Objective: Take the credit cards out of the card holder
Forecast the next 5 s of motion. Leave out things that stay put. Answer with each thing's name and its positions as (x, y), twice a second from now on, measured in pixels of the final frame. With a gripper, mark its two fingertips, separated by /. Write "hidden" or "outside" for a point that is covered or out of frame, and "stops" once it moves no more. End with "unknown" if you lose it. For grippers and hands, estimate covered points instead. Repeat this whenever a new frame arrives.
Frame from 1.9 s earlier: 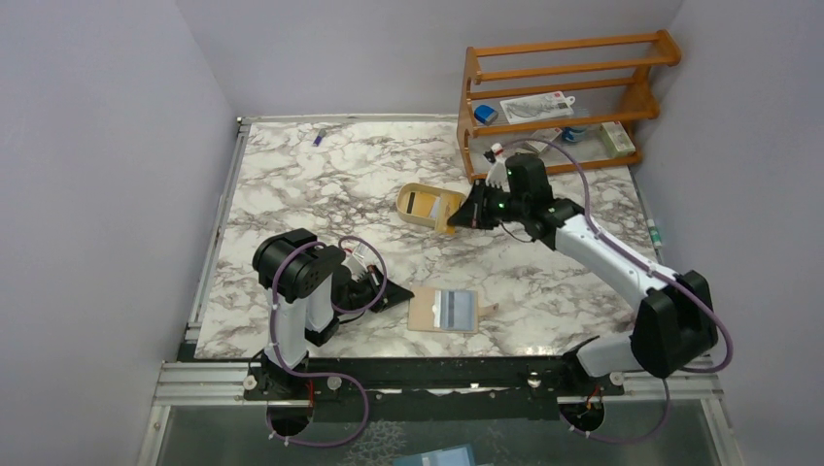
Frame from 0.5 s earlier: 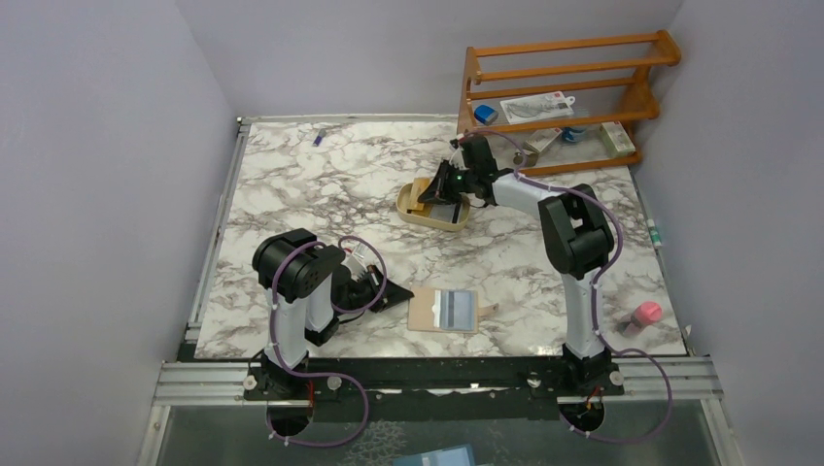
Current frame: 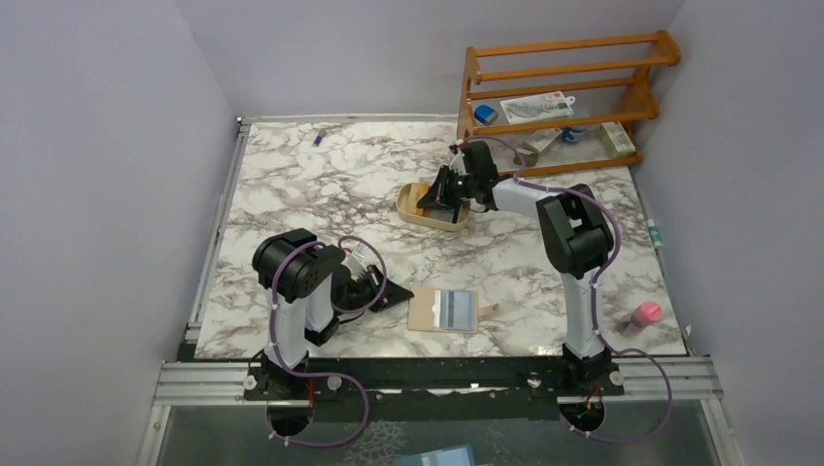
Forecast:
beige card holder with blue sleeves: (444, 309) (444, 309) (444, 309) (442, 307) (440, 306) (440, 306) (440, 306) (439, 307) (439, 304) (444, 291) (440, 296)
robot's left gripper: (412, 293)/(412, 293) (412, 293)/(412, 293) (412, 293)/(412, 293) (410, 291)/(410, 291) (408, 290)/(408, 290) (408, 289)/(408, 289) (407, 290)/(407, 290) (407, 290)/(407, 290) (407, 290)/(407, 290) (409, 248)/(419, 248) (430, 268)/(438, 268)
robot's right gripper: (419, 206)/(419, 206) (414, 206)/(417, 208) (415, 195)/(426, 200) (443, 234)/(462, 236) (475, 290)/(498, 293) (473, 301)/(486, 303) (471, 303)/(478, 305) (470, 310)/(471, 311) (472, 298)/(472, 299) (472, 284)/(472, 285) (475, 299)/(475, 300)

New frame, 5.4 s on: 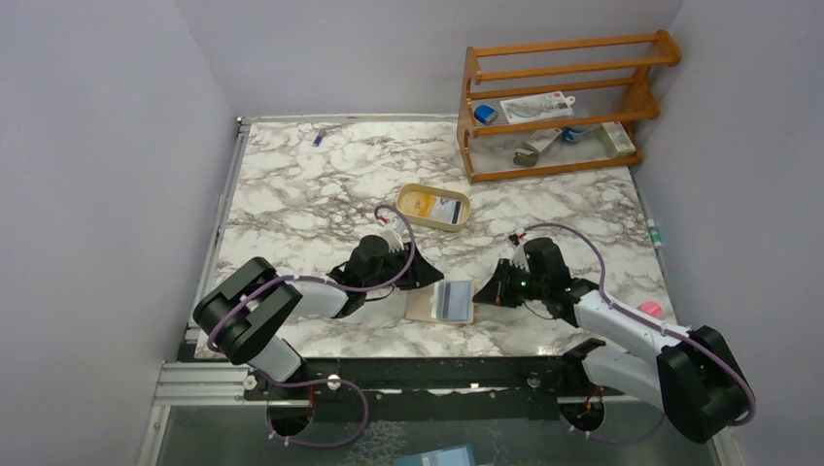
beige card holder with blue sleeves: (440, 300) (443, 295) (445, 287) (445, 283) (455, 284) (461, 284) (470, 284) (472, 284) (474, 283) stops
robot's left gripper: (438, 275)/(443, 275) (436, 297)/(439, 296) (444, 293)/(444, 293) (445, 292)/(445, 292) (440, 288)/(440, 288) (441, 283)/(441, 283) (448, 279)/(448, 279) stops
robot's right gripper: (475, 298)/(475, 298) (473, 286)/(474, 286) (466, 279)/(466, 279) (468, 285)/(469, 285) (480, 290)/(503, 295) (476, 265)/(501, 268) (459, 263)/(483, 266) (461, 259)/(485, 262) (468, 256)/(492, 260) (477, 238)/(502, 244) (494, 245)/(520, 258)

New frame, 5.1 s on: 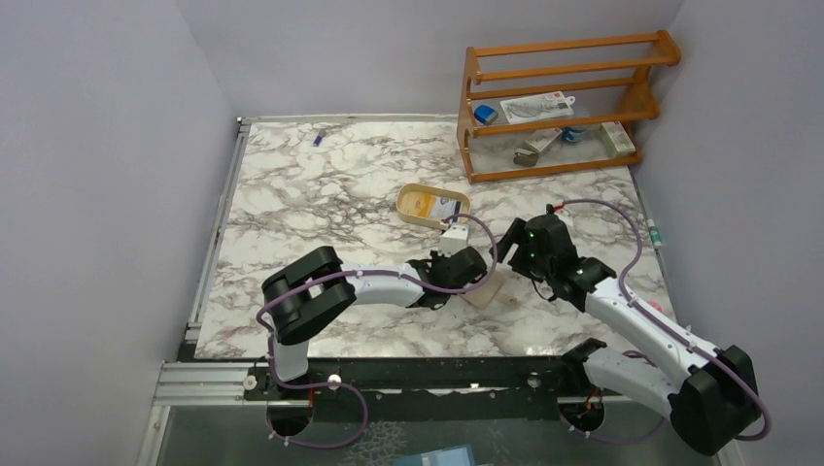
beige card holder with blue sleeves: (479, 282) (479, 283) (482, 282) (482, 283) (468, 295) (457, 302) stops
robot's left gripper: (452, 279)/(452, 279) (452, 279)/(452, 279) (461, 274)/(461, 274) (463, 278)/(463, 278) (453, 307)/(453, 307) (441, 307)/(441, 307) (442, 306)/(442, 306) stops
robot's right gripper: (493, 249)/(519, 262) (493, 264)/(518, 276) (482, 265)/(507, 275) (478, 265)/(502, 276) (472, 268)/(496, 277) (465, 275)/(487, 282) (463, 288)/(483, 294) (463, 290)/(482, 296) (464, 287)/(483, 293) (469, 288)/(476, 290) (468, 289)/(470, 290)

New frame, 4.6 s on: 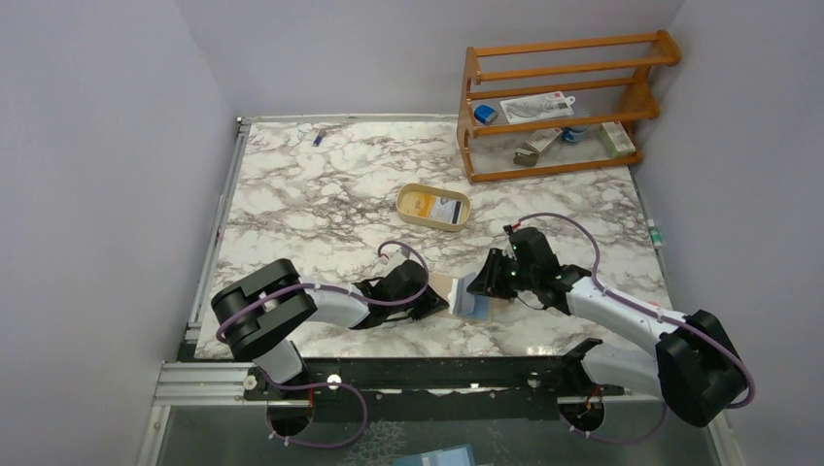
robot's right gripper: (468, 289)/(475, 291) (467, 289)/(470, 290) (453, 286)/(466, 290) (458, 294)/(462, 295) (450, 288)/(474, 292) (448, 284)/(470, 289) (451, 285)/(462, 287) (456, 288)/(461, 289) (474, 299)/(482, 300) (474, 285)/(488, 286) (451, 287)/(463, 286)

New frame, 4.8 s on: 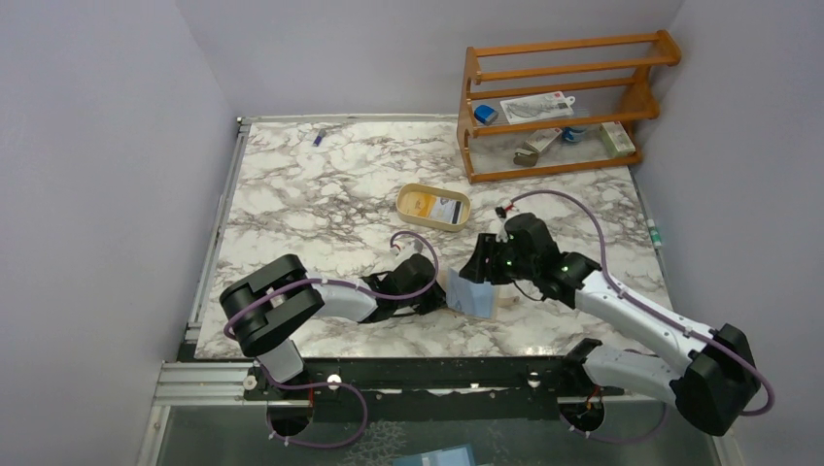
robot's right gripper: (461, 273)/(477, 273) (446, 292)/(455, 292) (444, 290)/(446, 290) (461, 308)/(461, 308) (481, 308)/(482, 308) (464, 297)/(480, 301) (456, 297)/(469, 302) (457, 297)/(464, 302) (455, 289)/(463, 296) stops

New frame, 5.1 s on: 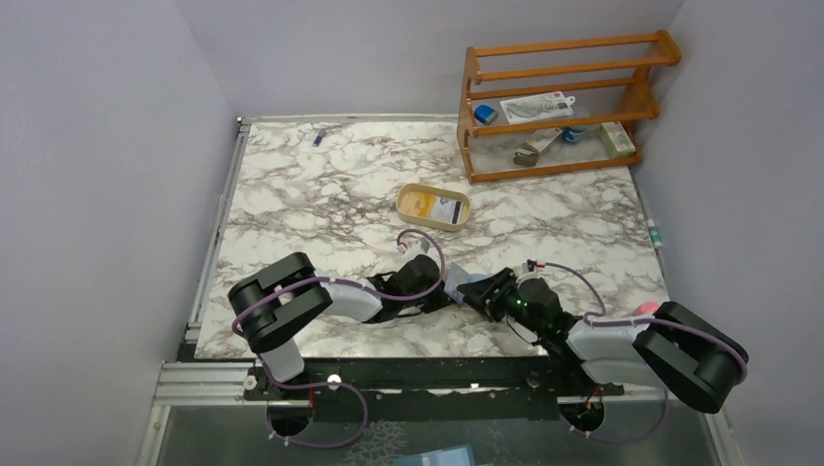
robot's left gripper: (456, 300)/(456, 300) (449, 294)/(449, 294) (448, 293)/(448, 293) (448, 294)/(448, 294) (448, 294)/(448, 294) (448, 294)/(448, 294) (422, 290)/(443, 279) (419, 282)/(440, 275) (435, 285)/(439, 284) (435, 290)/(435, 290) (433, 291)/(433, 291)
robot's right gripper: (460, 285)/(464, 295) (450, 280)/(454, 295) (446, 282)/(452, 296) (444, 283)/(448, 287) (445, 280)/(455, 286) (458, 288)/(473, 297) (459, 288)/(473, 298) (457, 287)/(470, 297) (458, 286)/(471, 296) (450, 289)/(463, 297) (440, 292)/(450, 296)

